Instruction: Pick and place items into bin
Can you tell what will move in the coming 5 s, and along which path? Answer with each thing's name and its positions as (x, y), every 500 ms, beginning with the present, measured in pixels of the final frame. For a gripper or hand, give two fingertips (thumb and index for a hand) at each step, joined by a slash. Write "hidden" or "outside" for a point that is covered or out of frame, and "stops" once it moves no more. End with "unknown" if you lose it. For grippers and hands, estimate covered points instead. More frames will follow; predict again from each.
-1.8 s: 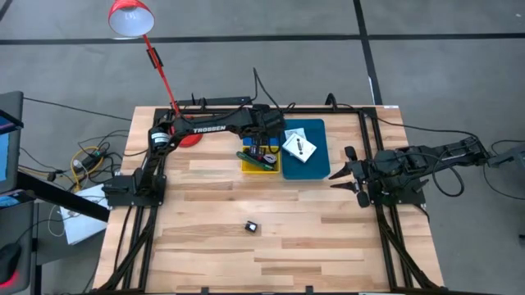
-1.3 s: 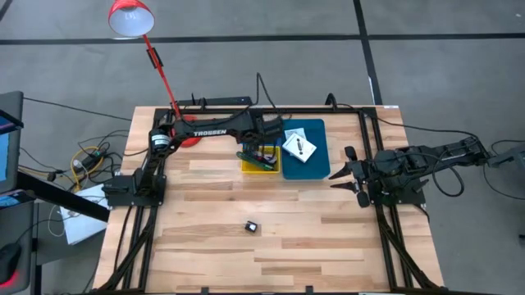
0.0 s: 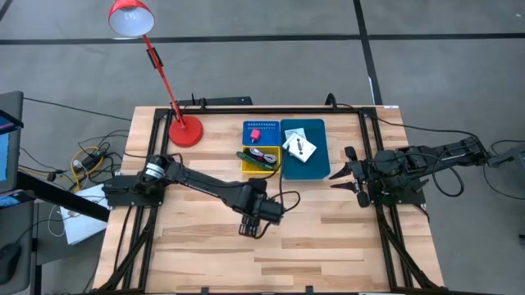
robot's left gripper: (258, 203)/(255, 215) (256, 215)/(253, 227) (249, 222)/(244, 232) (254, 223)/(250, 234) (254, 225)/(250, 233) (253, 222)/(250, 229) (252, 218)/(249, 224) (274, 201)/(270, 207) (281, 157)/(278, 164) (271, 127)/(270, 134) (270, 121)/(269, 130)

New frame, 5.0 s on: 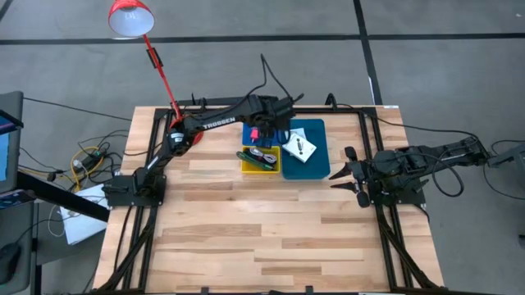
robot's left gripper: (270, 121)/(269, 130) (277, 131)/(277, 140) (303, 117)/(304, 127) (290, 107)/(290, 119) (248, 101)/(249, 114) (220, 123)/(222, 132) (215, 138)/(217, 147) (212, 143)/(214, 151) (213, 146)/(216, 155) (213, 155)/(216, 163) (207, 166)/(210, 173)
robot's right gripper: (330, 186)/(329, 180) (330, 186)/(329, 180) (330, 186)/(329, 180) (331, 187)/(330, 181) (331, 187)/(330, 181) (328, 194)/(325, 188) (387, 188)/(382, 182) (353, 186)/(350, 179) (344, 193)/(341, 187) stops

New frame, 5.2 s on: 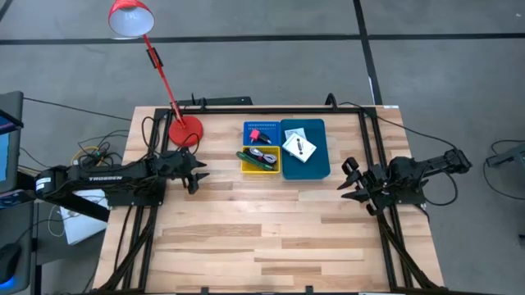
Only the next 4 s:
human hand: outside outside outside outside outside (0, 291)/(7, 273) (0, 284)/(7, 266) (0, 275)/(7, 258) (0, 266)/(7, 250)
robot's left gripper: (207, 166)/(210, 173) (208, 159)/(211, 167) (206, 152)/(208, 160) (202, 149)/(205, 157) stops

